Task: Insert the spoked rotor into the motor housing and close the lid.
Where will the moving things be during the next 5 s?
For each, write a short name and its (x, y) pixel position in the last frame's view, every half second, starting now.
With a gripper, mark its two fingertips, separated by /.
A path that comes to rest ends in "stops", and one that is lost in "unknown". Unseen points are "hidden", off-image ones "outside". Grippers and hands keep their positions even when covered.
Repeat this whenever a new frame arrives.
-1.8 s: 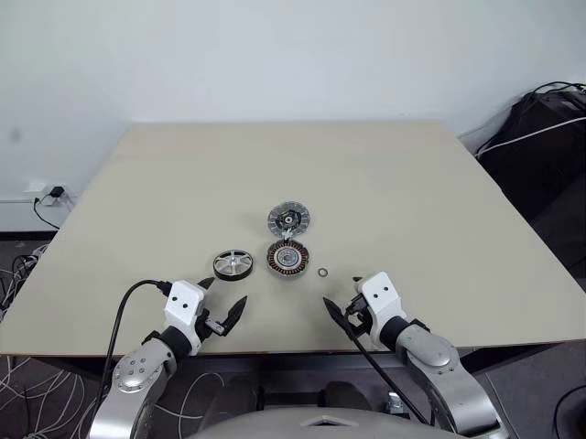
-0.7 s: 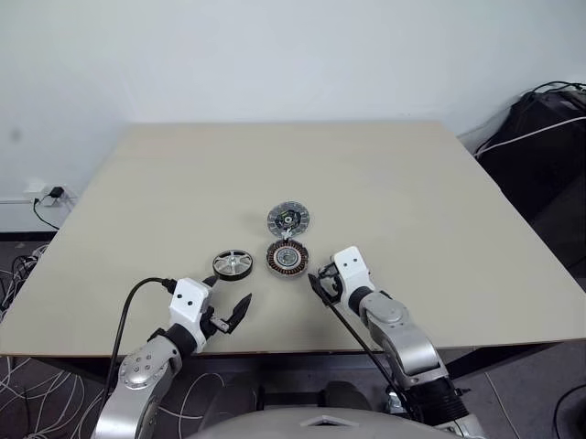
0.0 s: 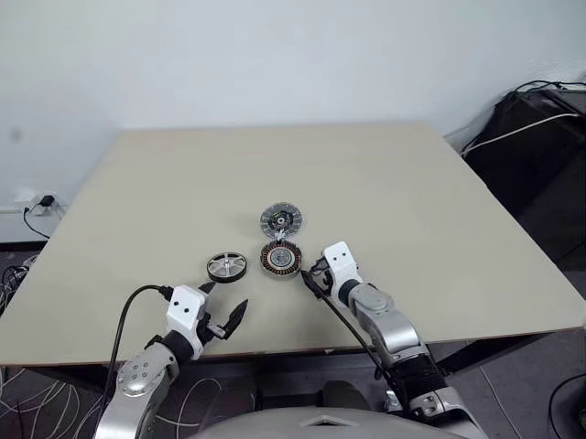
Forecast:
right gripper: (300, 270)/(324, 261) (311, 270)/(323, 266) (305, 266)/(310, 264) (281, 259)/(287, 256) stops

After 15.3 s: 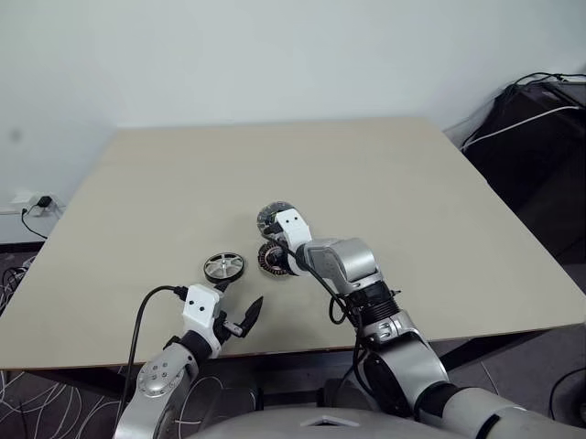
right gripper: (275, 260)/(277, 256) (273, 261)/(275, 258) (266, 261)/(267, 257) (271, 257)/(273, 253) (266, 254)/(269, 252) (269, 258)/(273, 255) (269, 257)/(273, 254) (268, 256)/(272, 253) (264, 251)/(267, 248) stops

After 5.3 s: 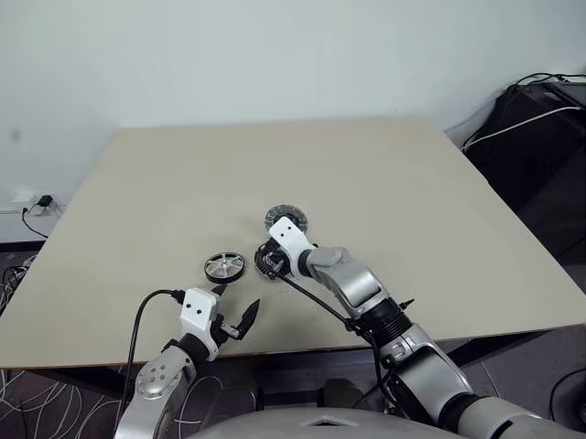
spoked rotor: (224, 268) (225, 268) (227, 267) (227, 266) (228, 265) (232, 262) (246, 243) (270, 241) (279, 253) (281, 256) (282, 258)
left gripper: (227, 284)/(260, 298) (222, 280)/(255, 292) (206, 273)/(240, 277) (203, 276)/(229, 266) (214, 273)/(224, 264) (218, 268)/(220, 262) (229, 251)/(228, 246) (251, 247)/(251, 243) (262, 257)/(262, 252) stops
right gripper: (263, 252)/(266, 249) (271, 249)/(275, 246) (281, 250)/(285, 247) (300, 258)/(303, 256) (304, 257)/(307, 256) (304, 257)/(307, 255) (305, 261)/(307, 259) (310, 278)/(313, 275) stops

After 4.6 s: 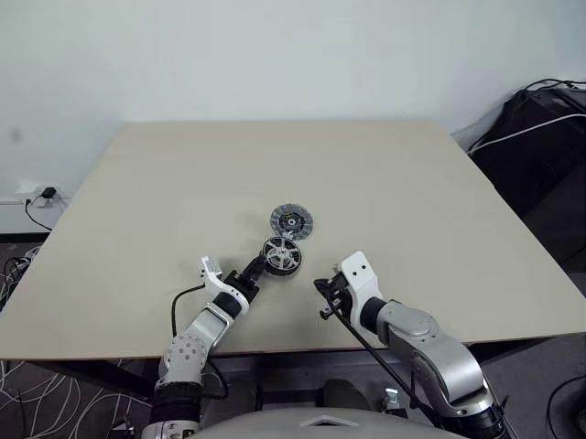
left gripper: (264, 260)/(264, 255) (261, 257)/(262, 250) (258, 252)/(261, 242) (240, 264)/(258, 273) (249, 283)/(252, 284) (252, 288)/(255, 289) (255, 285)/(257, 286) (256, 286)/(259, 287) stops
right gripper: (314, 283)/(317, 280) (313, 281)/(316, 278) (312, 278)/(315, 276) (302, 259)/(305, 257) (274, 246)/(277, 243) (277, 258)/(281, 255) (277, 258)/(280, 255) (283, 253)/(286, 251) (287, 264)/(289, 260) stops

